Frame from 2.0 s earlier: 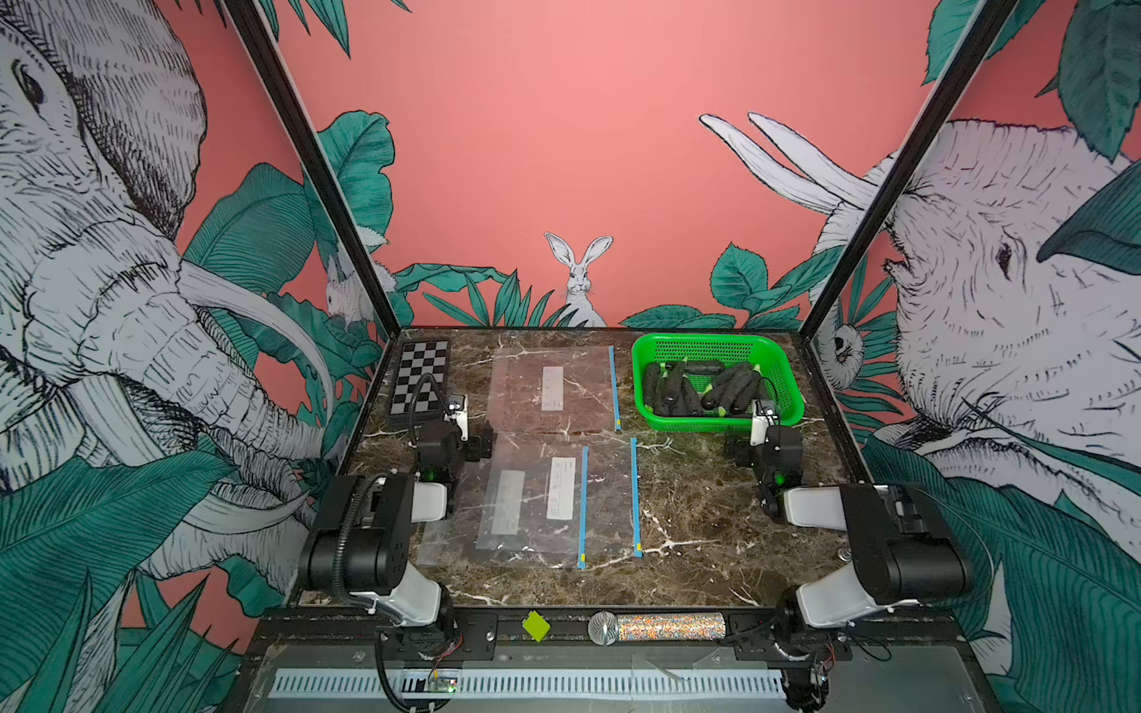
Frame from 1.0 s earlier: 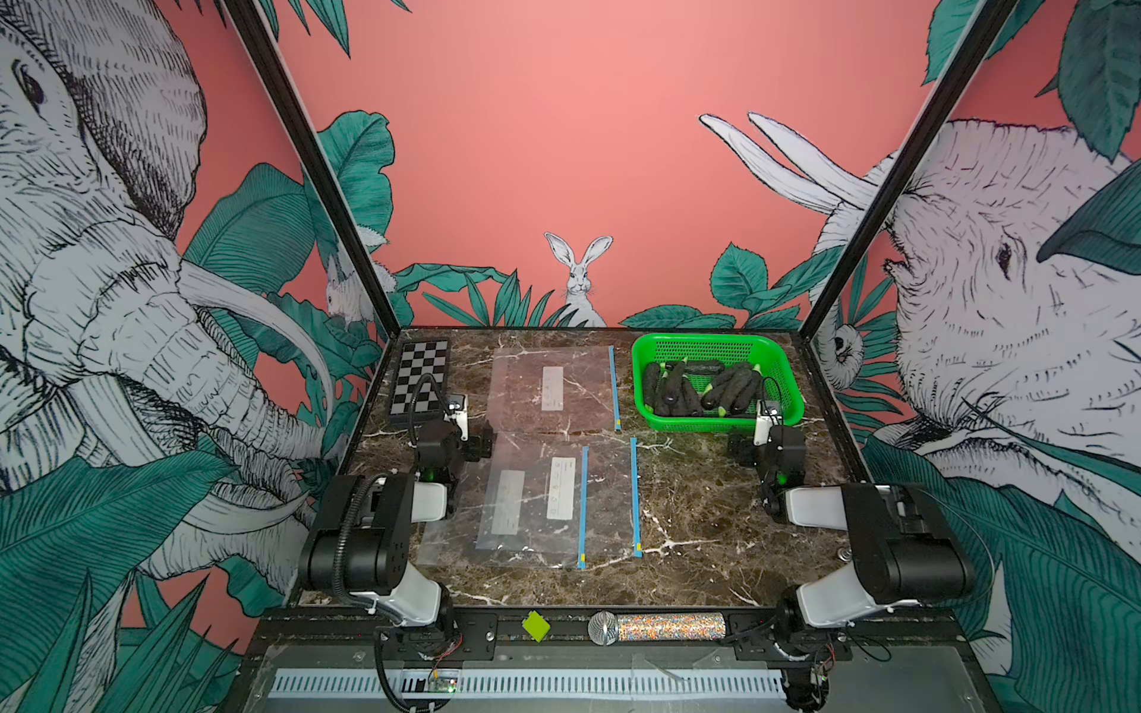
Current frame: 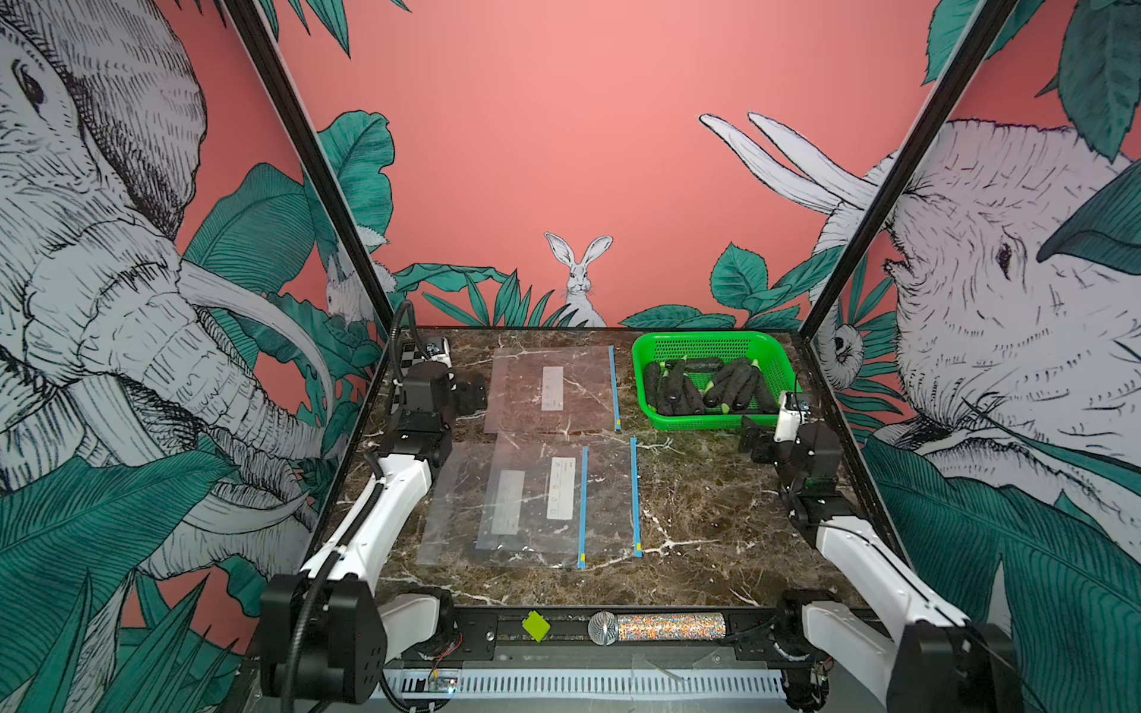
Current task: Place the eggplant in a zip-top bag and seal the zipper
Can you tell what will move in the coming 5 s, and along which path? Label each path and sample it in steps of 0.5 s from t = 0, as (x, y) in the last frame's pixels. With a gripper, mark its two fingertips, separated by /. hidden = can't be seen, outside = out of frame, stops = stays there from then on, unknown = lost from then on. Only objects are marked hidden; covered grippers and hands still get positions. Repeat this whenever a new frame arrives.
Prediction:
clear zip-top bag with blue zipper: (563, 494) (563, 494) (563, 494) (563, 494) (563, 494) (563, 494) (563, 492) (569, 479) (573, 473) (579, 469) (590, 462)
robot's left gripper: (431, 380)/(478, 376) (547, 406)/(591, 411) (607, 451)/(642, 463) (613, 475)/(642, 487) (617, 485)/(640, 494) (628, 490)/(637, 492) (631, 489)/(631, 489) (632, 464)/(632, 464) (634, 455)/(634, 455) (636, 452)/(636, 452) (632, 436)/(636, 437)
robot's right gripper: (744, 417)/(787, 421) (745, 398)/(788, 403) (729, 417)/(752, 424) (726, 415)/(749, 422) (726, 420)/(749, 427) (725, 423)/(751, 430) (725, 424)/(751, 431) (700, 438)/(721, 443) (656, 452)/(671, 455) (636, 456)/(642, 457) (642, 446)/(642, 446)

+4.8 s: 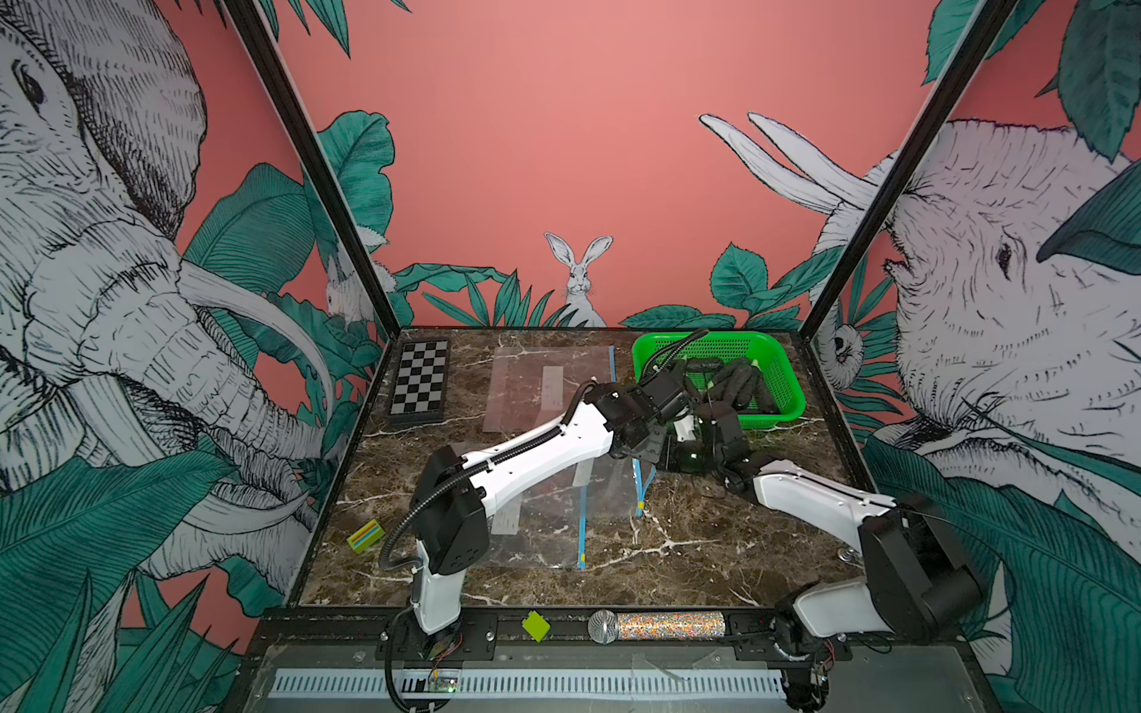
clear zip-top bag with blue zipper: (587, 463) (595, 460) (591, 456) (587, 449) (579, 436) stops
slender dark eggplant: (738, 387) (738, 387) (738, 387) (738, 387) (738, 387) (738, 387) (738, 387) (738, 387) (740, 385) (741, 381) (717, 371)
robot's left gripper: (636, 441)/(636, 441) (629, 435)/(642, 438) (628, 432)/(628, 432) (616, 418)/(616, 418) (601, 402)/(601, 402) (597, 401)/(597, 401) (601, 400)/(601, 400) (603, 401)/(603, 401) (605, 403)/(605, 403) (602, 403)/(602, 403) (605, 414)/(605, 414)
robot's right gripper: (641, 452)/(641, 452) (640, 438)/(640, 438) (642, 440)/(642, 440) (644, 437)/(646, 438) (662, 413)/(678, 416) (713, 363)/(738, 377) (721, 357)/(747, 370) (722, 372)/(744, 383) (726, 374)/(738, 380) (732, 360)/(741, 365) (721, 350)/(727, 354)

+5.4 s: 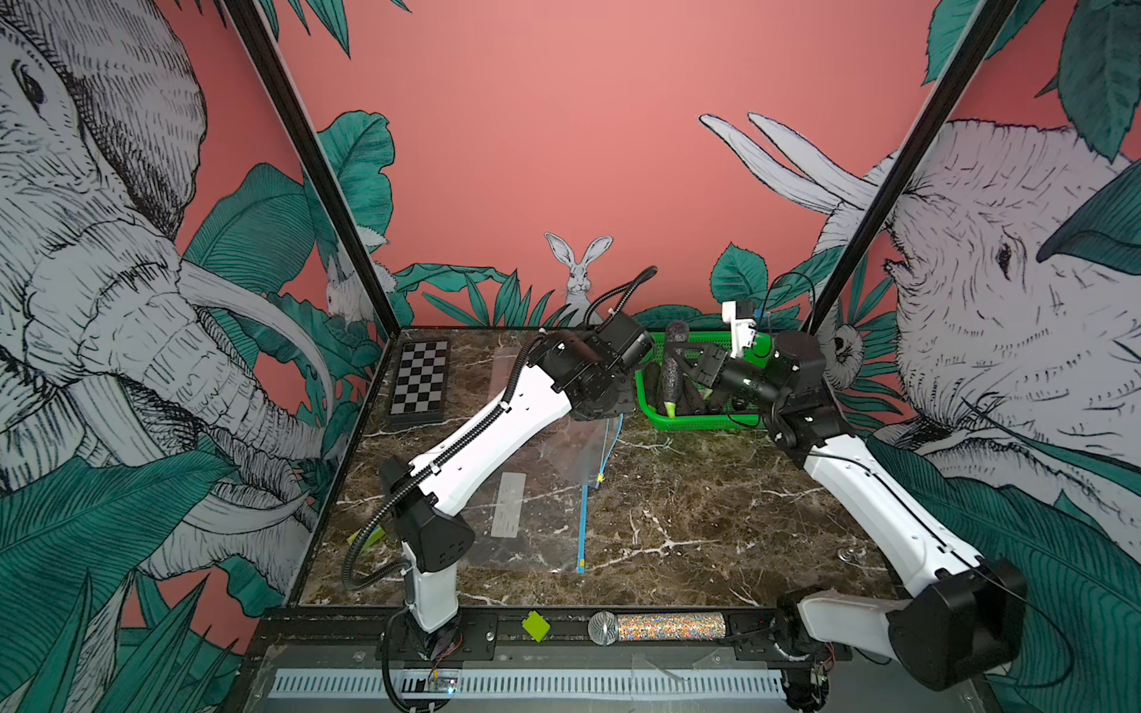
clear zip-top bag with blue zipper: (581, 426) (596, 415) (607, 408) stops
slender dark eggplant: (672, 367) (668, 339) (653, 329) (637, 343) (630, 359) (621, 386) (610, 417) stops
robot's left gripper: (609, 403)/(609, 403) (595, 378)/(595, 378) (606, 385)/(606, 385) (613, 391)/(613, 391) (616, 388)/(616, 388) (616, 386)/(616, 386) (612, 379)/(612, 379) (610, 384)/(610, 384) (604, 371)/(604, 371) (607, 372)/(607, 372) (609, 379)/(609, 379)
robot's right gripper: (670, 347)/(675, 349) (678, 304)/(680, 306) (652, 308)/(653, 310) (636, 322)/(638, 325) (628, 342)/(632, 344) (624, 368)/(631, 367) (619, 392)/(635, 383) (671, 360)/(690, 360) (677, 356)/(701, 363) (664, 354)/(685, 360) (668, 372)/(687, 378)

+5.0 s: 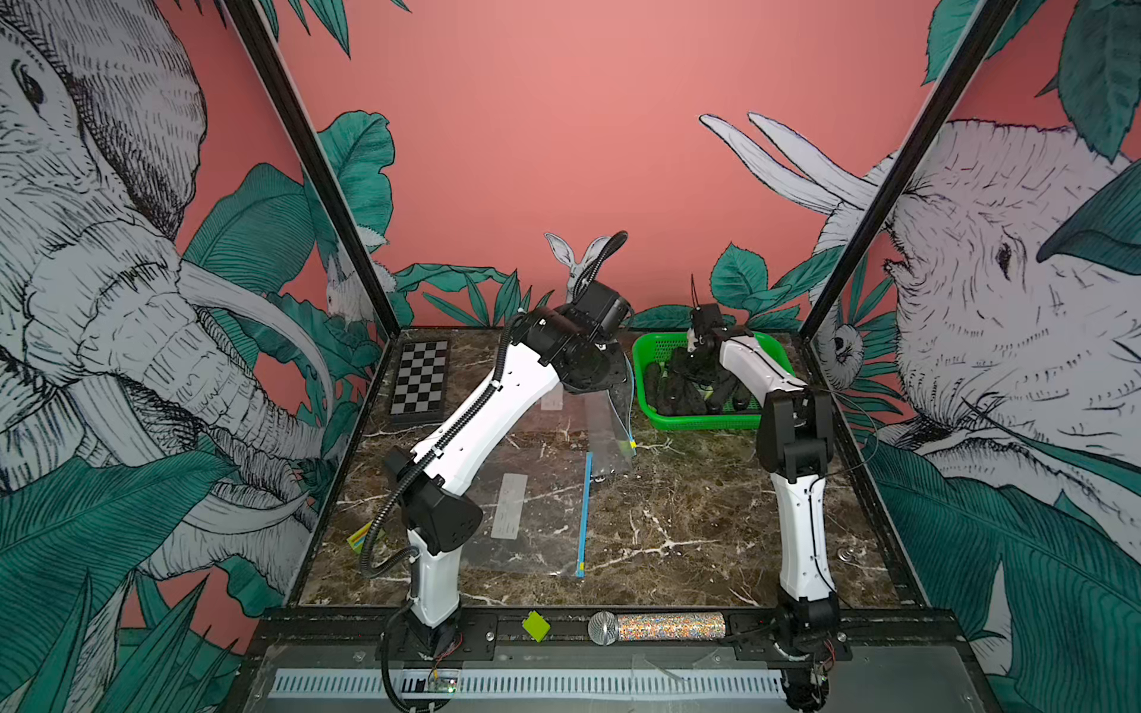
dark eggplant with thin stem: (676, 381) (685, 369) (685, 347) (664, 345) (638, 349) (628, 354) (621, 376) (615, 403) (610, 424) stops
robot's right gripper: (668, 372)/(687, 378) (676, 366)/(685, 369) (682, 335)/(689, 338) (645, 338)/(650, 338) (628, 339)/(634, 339) (614, 340)/(622, 339) (613, 363)/(623, 360) (638, 361)/(656, 356) (691, 342)/(718, 350) (707, 376)/(732, 389) (703, 388)/(725, 402)

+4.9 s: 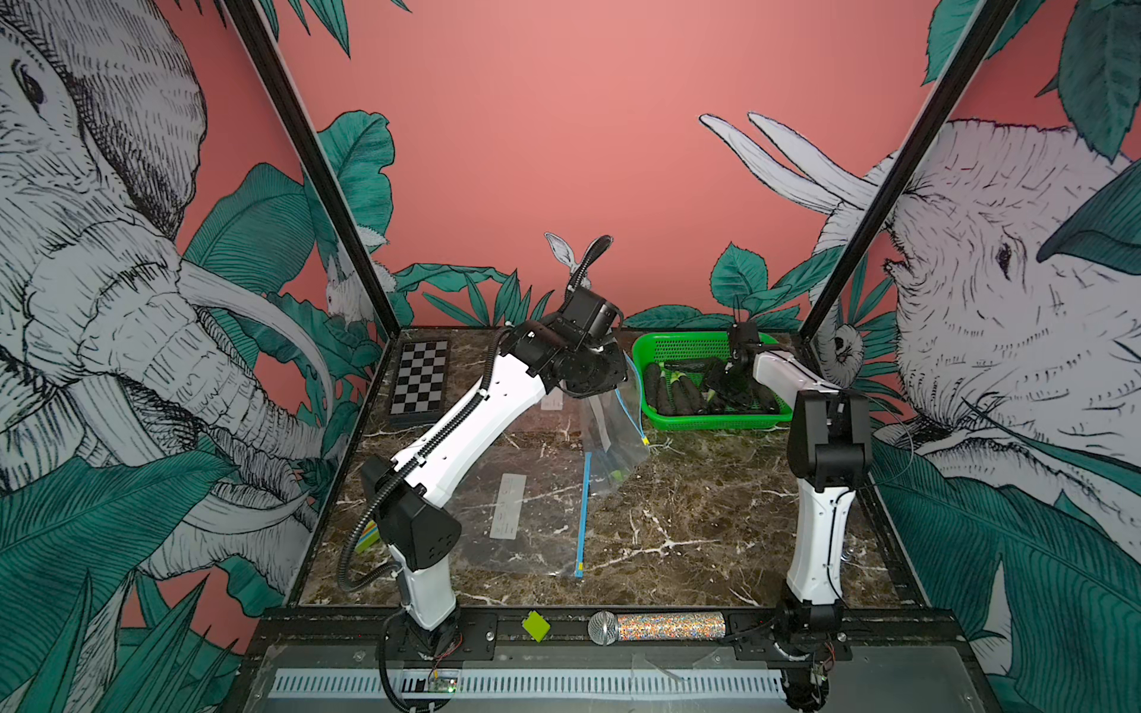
dark eggplant with green cap: (720, 383) (717, 380) (729, 363) (725, 339) (690, 323) (648, 327) (645, 336) (639, 356) (639, 360) (641, 360) (649, 358)
robot's right gripper: (703, 388)/(726, 402) (703, 381)/(716, 389) (718, 357)/(727, 363) (717, 361)/(726, 366) (652, 321)/(660, 322) (614, 333)/(622, 334) (615, 336)/(624, 336) (617, 361)/(626, 360) (621, 365)/(637, 362) (623, 363)/(639, 360) (661, 352)/(678, 352)

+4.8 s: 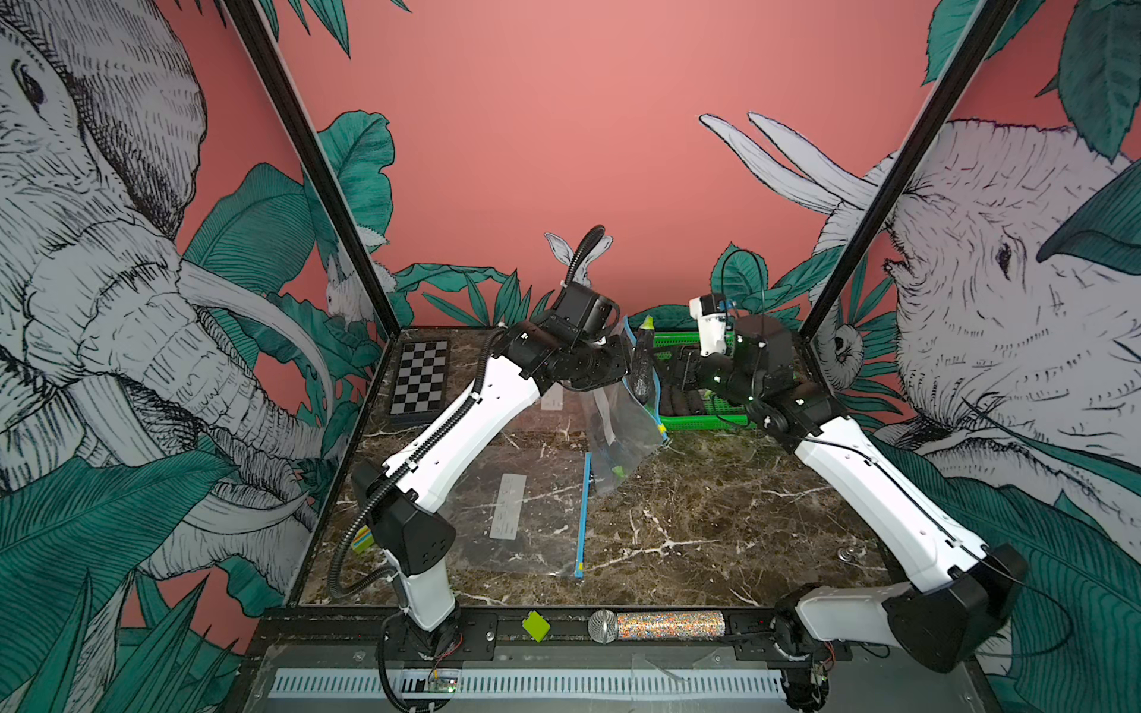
dark eggplant with green cap: (642, 360) (658, 356) (658, 365) (640, 390) (623, 412) (615, 426) stops
curved dark eggplant: hidden hidden hidden hidden hidden (740, 385) (740, 385) (740, 385) (739, 381) (749, 361) (738, 333)
robot's left gripper: (627, 369)/(627, 369) (639, 359)/(639, 359) (640, 351)/(640, 351) (629, 355)/(629, 355) (609, 360)/(609, 360) (602, 360)/(603, 360) (605, 360)/(606, 360) (611, 362)/(611, 362) stops
robot's right gripper: (649, 352)/(666, 351) (666, 363)/(682, 363) (661, 378)/(670, 378) (669, 355)/(669, 355) (672, 346)/(688, 345) (721, 335)/(745, 348) (726, 363)/(749, 377) (729, 380)/(747, 390) (733, 382)/(741, 386) (749, 356)/(758, 361) (726, 332)/(734, 336)

